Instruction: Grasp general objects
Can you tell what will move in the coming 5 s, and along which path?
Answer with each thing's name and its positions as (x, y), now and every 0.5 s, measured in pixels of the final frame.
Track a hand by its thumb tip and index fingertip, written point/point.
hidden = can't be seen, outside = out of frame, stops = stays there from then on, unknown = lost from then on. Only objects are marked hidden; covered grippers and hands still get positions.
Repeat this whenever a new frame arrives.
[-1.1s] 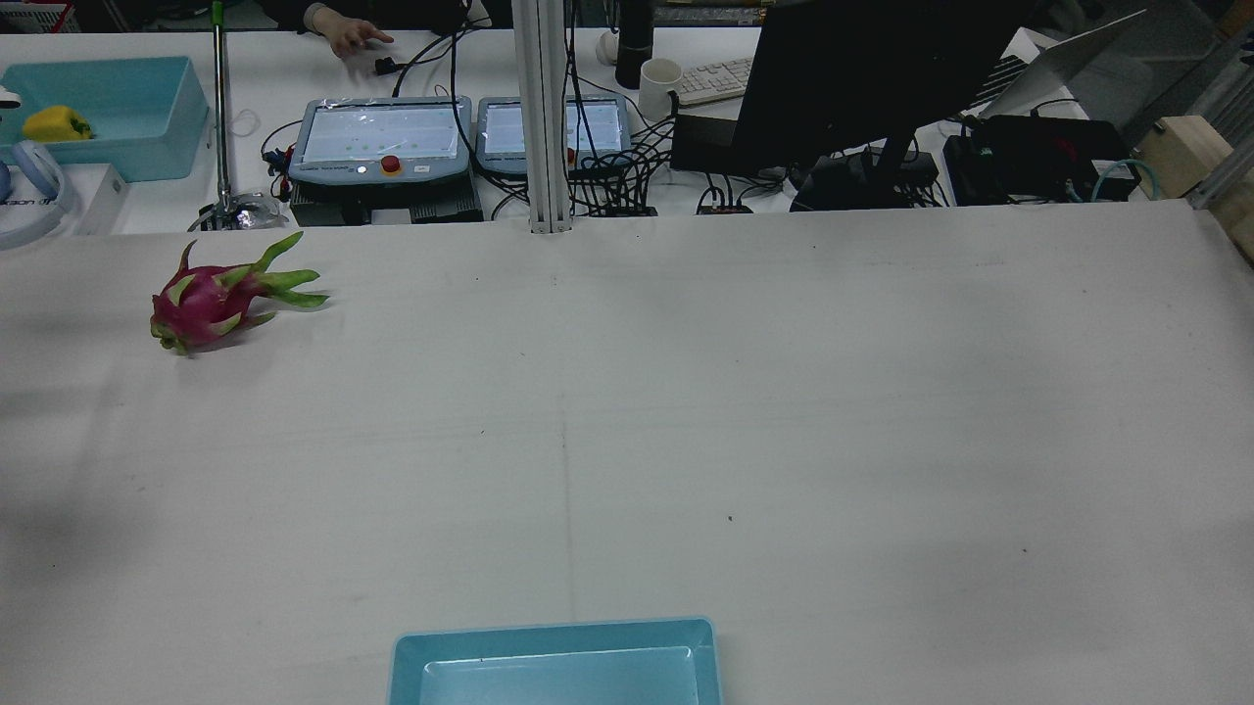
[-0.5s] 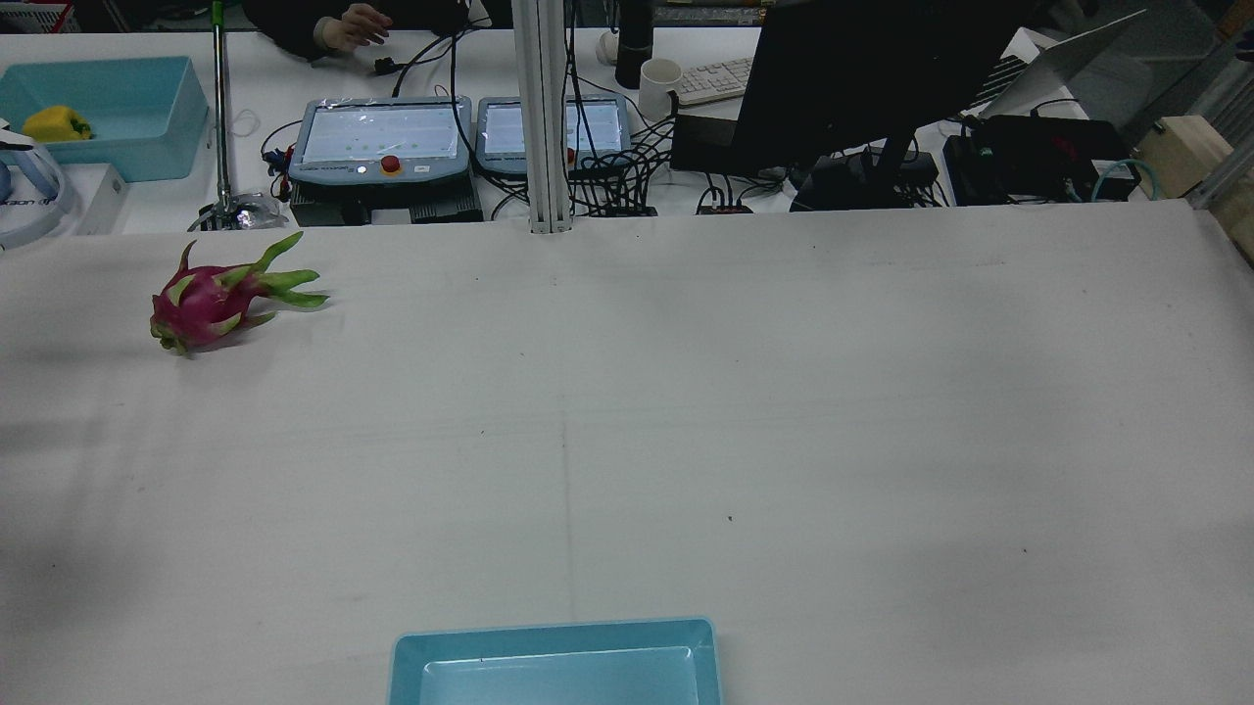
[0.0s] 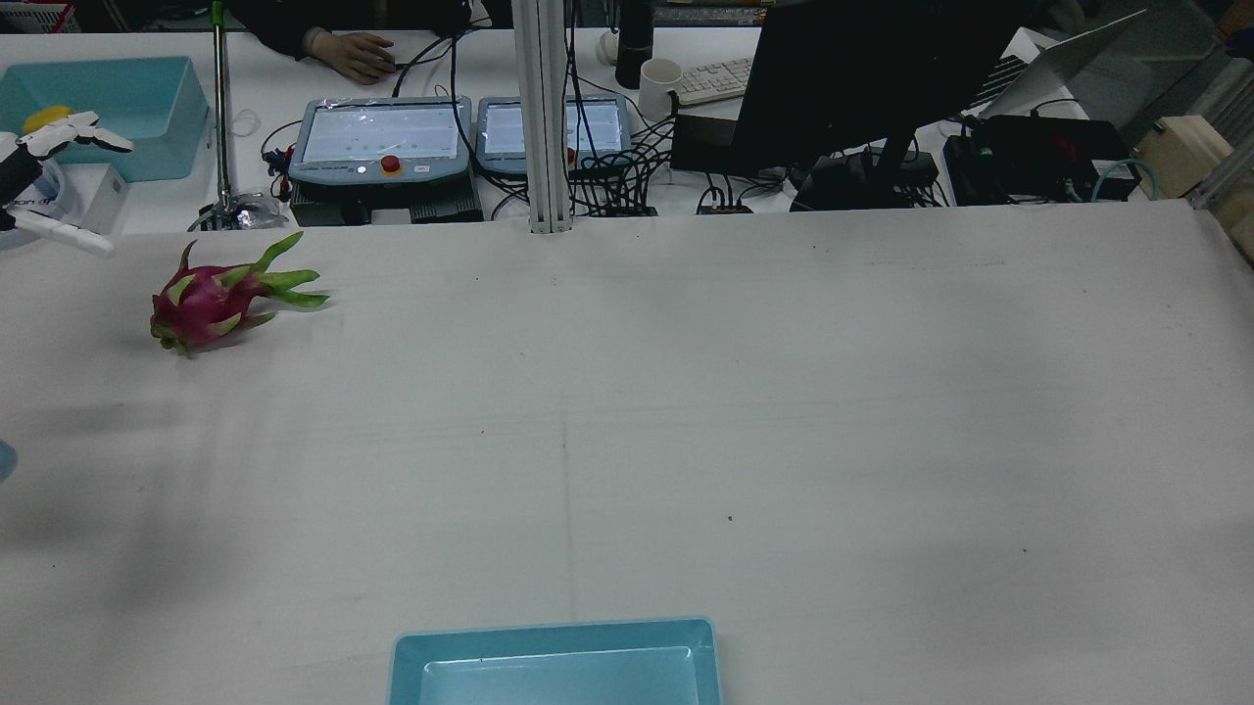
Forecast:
white five-fingered robot hand (left): (112, 245)/(131, 147) (207, 290)/(221, 200) (194, 305)/(201, 210) (190, 302)/(190, 220) (186, 299)/(178, 230) (202, 316)/(192, 247) (211, 325)/(198, 254) (213, 330)/(199, 257) (217, 341)/(202, 260) (218, 345)/(198, 261) (212, 341)/(185, 257)

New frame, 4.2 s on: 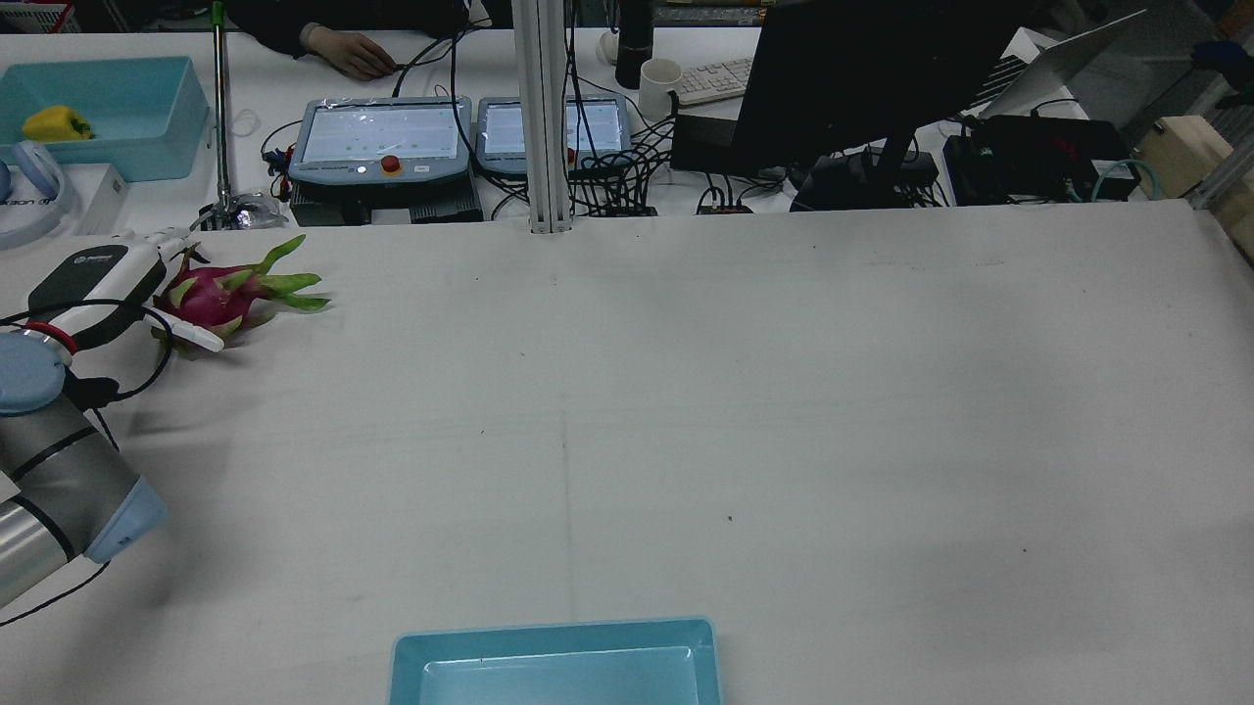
pink dragon fruit: (221, 298) (213, 299) (205, 300) (198, 301) (206, 297) (236, 308) (198, 360) (176, 491) (272, 609) (403, 686) (455, 703)
white five-fingered robot hand (left): (221, 347)/(206, 262) (215, 343)/(192, 259) (209, 340)/(179, 256) (203, 337)/(168, 252) (197, 338)/(188, 247) (205, 358)/(237, 249) (144, 421)/(219, 297) (111, 562)/(210, 416) (214, 660)/(312, 550) (362, 695)/(453, 676) (412, 703)/(502, 703)

